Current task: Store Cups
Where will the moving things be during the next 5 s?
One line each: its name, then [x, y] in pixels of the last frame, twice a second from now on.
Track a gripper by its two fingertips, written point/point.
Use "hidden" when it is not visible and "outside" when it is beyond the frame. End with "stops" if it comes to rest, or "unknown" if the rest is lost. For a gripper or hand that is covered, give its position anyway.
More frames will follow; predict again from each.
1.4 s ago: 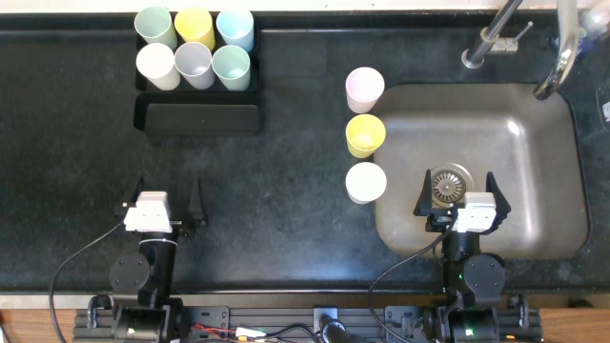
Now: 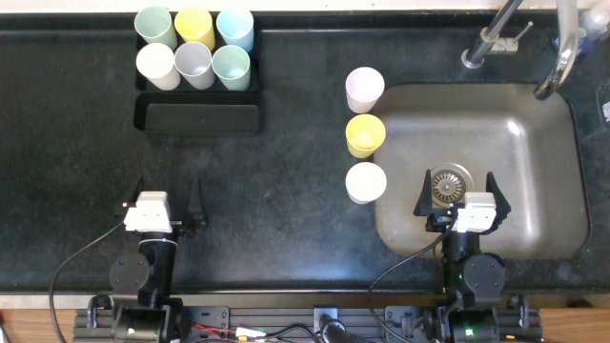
pink cup: [364, 90] [364, 90] [364, 90] [364, 90] [364, 90] [363, 89] [359, 86] [328, 61] [216, 34] [177, 75] [147, 108]
robot's left gripper: [144, 177]/[194, 178] [146, 176]/[196, 178] [207, 12]/[257, 14] [338, 64]/[386, 64] [319, 79]/[365, 71] [317, 91]/[361, 82] [321, 95]/[353, 89] [321, 70]/[322, 70] [104, 82]/[105, 82] [115, 121]/[115, 121] [128, 123]/[129, 122]

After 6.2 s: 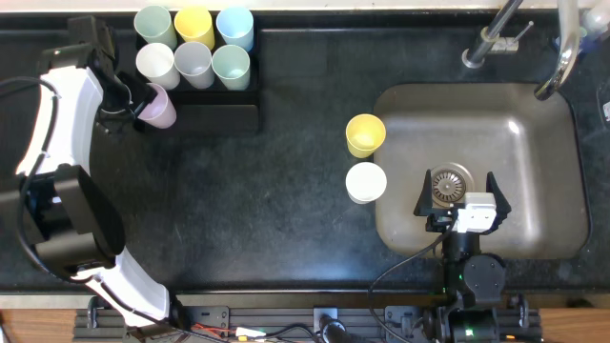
yellow cup: [365, 135] [365, 135] [365, 135] [365, 135] [364, 135] [351, 130] [280, 105] [195, 84] [196, 98] [195, 103] [195, 105]
robot's left gripper: [126, 133]/[148, 105] [120, 129]/[149, 92] [285, 70]/[336, 57] [314, 124]/[360, 112] [318, 141]/[362, 129] [341, 134]/[342, 134] [235, 97]/[236, 97] [182, 113]/[182, 113] [182, 112]/[183, 112] [182, 117]/[183, 116] [168, 135]/[192, 98]

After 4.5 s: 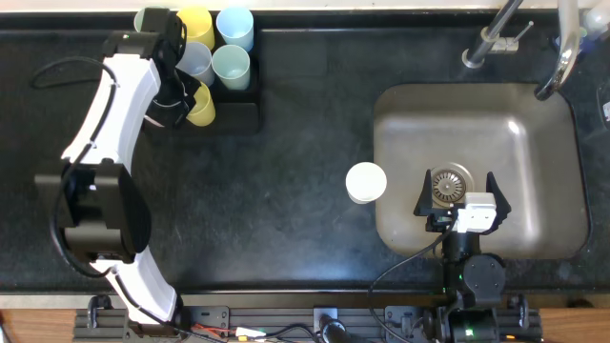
robot's left gripper: [182, 117]/[183, 116] [168, 135]/[192, 98] [120, 170]/[158, 125] [138, 158]/[183, 146] [142, 176]/[192, 174] stops
robot's right gripper: [431, 170]/[488, 170] [431, 170]/[488, 170] [431, 170]/[488, 170] [431, 170]/[488, 170] [431, 170]/[488, 170] [431, 170]/[488, 170] [431, 170]/[488, 170] [431, 170]/[488, 170] [438, 157]/[501, 146] [384, 159]/[429, 134] [371, 180]/[405, 149]

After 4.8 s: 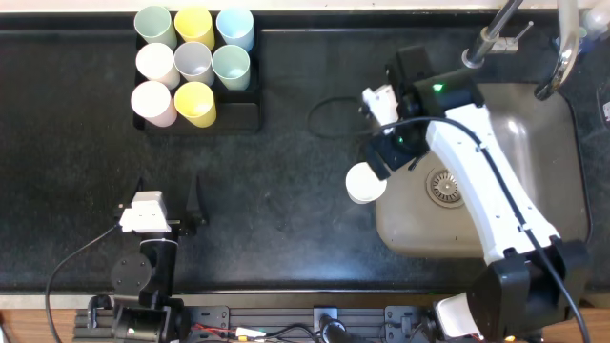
white cup: [366, 183] [366, 183] [366, 183] [325, 159] [274, 130] [234, 113] [236, 100] [236, 101] [241, 110] stops
robot's right gripper: [374, 166]/[411, 136] [372, 178]/[406, 146] [372, 177]/[403, 147] [374, 166]/[375, 165] [291, 58]/[291, 58] [248, 102]/[248, 102] [250, 90]/[250, 90] [251, 92]/[251, 92] [254, 102]/[254, 102] [257, 107]/[258, 105] [240, 115]/[269, 81]

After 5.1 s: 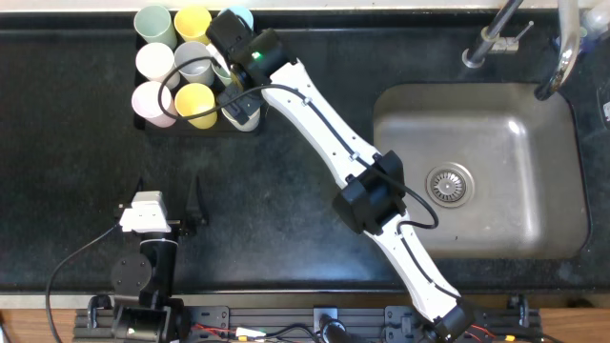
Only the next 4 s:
robot's right gripper: [239, 109]/[269, 76] [328, 20]/outside [422, 84]/[483, 83] [428, 125]/[487, 125] [423, 156]/[478, 157] [441, 167]/[497, 173] [450, 166]/[507, 175] stops

